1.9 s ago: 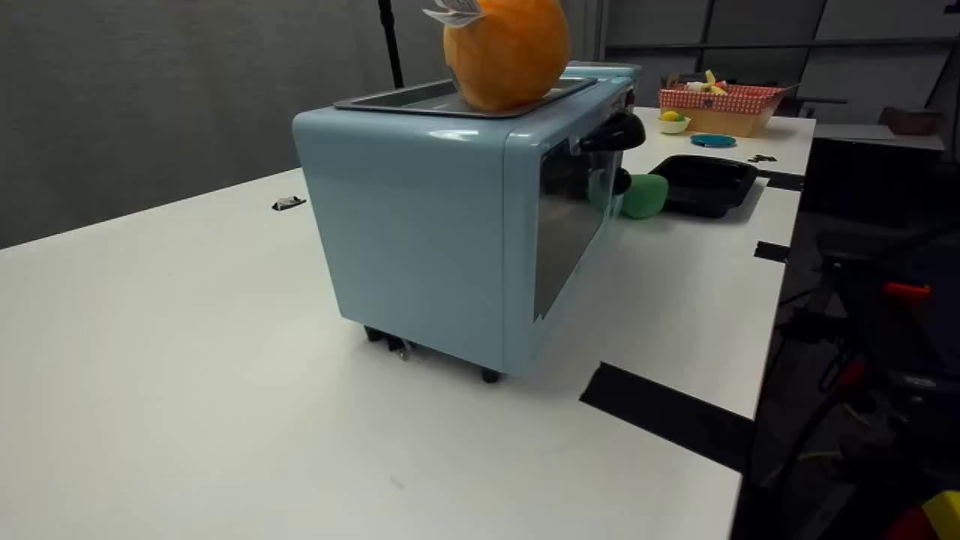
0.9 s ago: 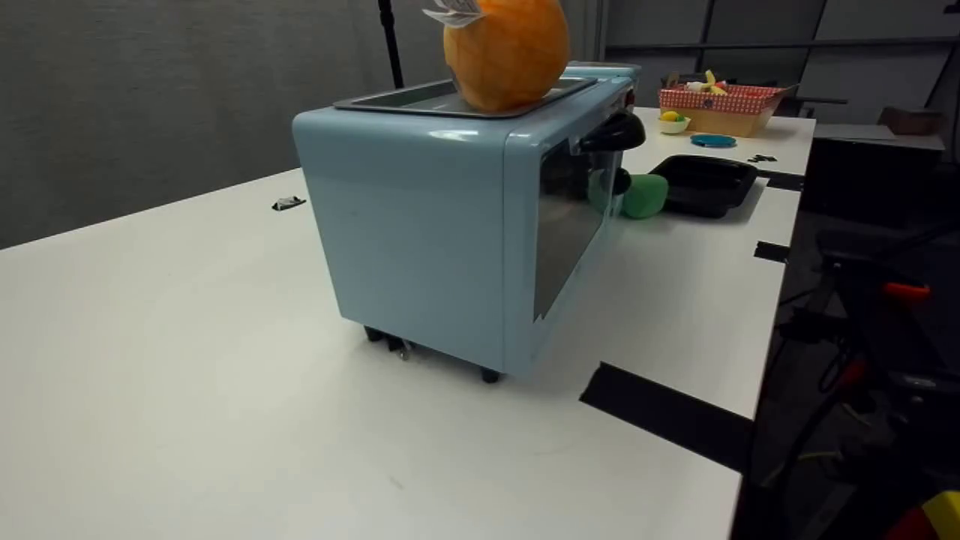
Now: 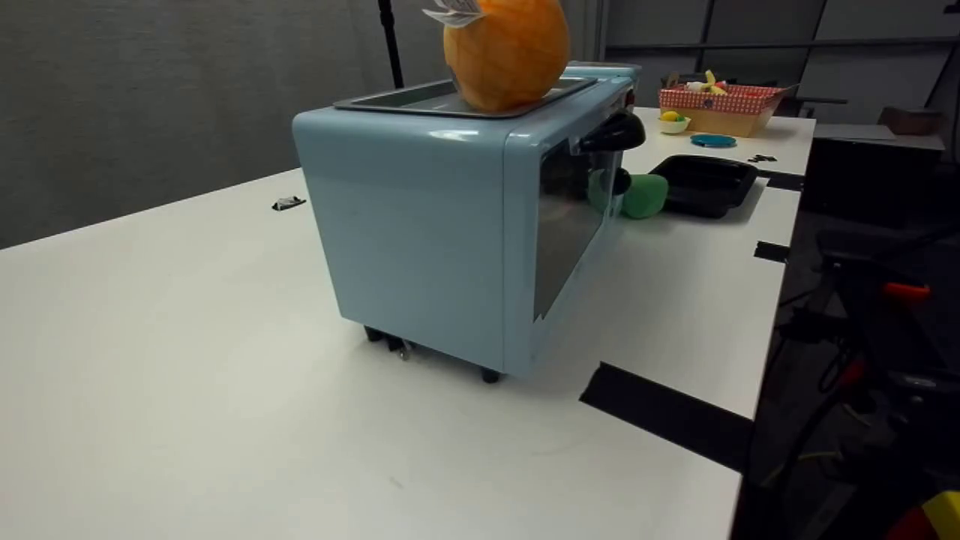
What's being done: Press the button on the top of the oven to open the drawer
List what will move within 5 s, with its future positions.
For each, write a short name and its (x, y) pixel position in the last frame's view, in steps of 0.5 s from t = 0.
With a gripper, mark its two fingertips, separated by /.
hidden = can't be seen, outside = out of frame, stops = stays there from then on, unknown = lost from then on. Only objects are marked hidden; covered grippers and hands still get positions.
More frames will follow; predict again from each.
black robot gripper: outside outside outside outside outside (571, 17)/(525, 18) (564, 28)/(538, 30) (556, 40)/(548, 40) (556, 51)/(550, 51) (558, 58)/(552, 58) (559, 63)/(553, 63)

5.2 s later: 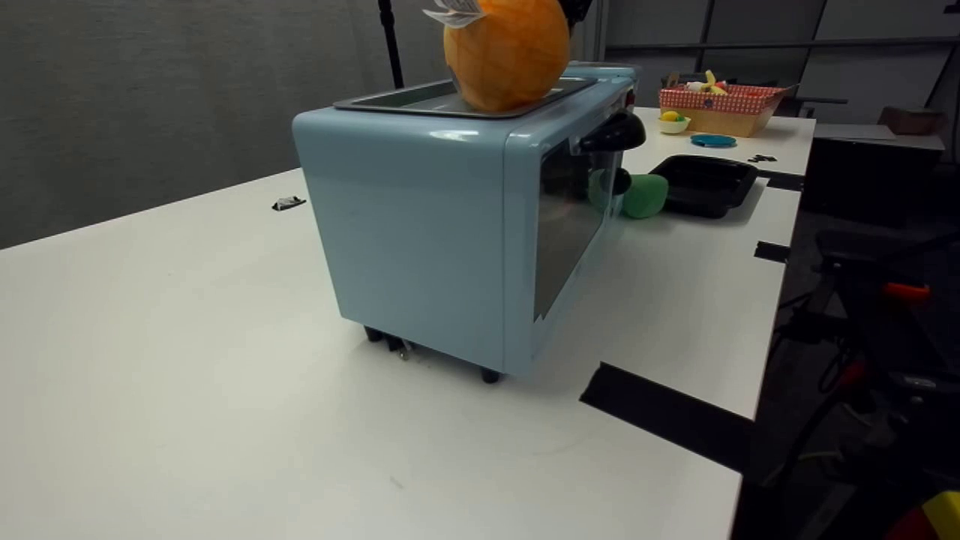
light blue oven drawer: (612, 91) (614, 92) (641, 94) stops

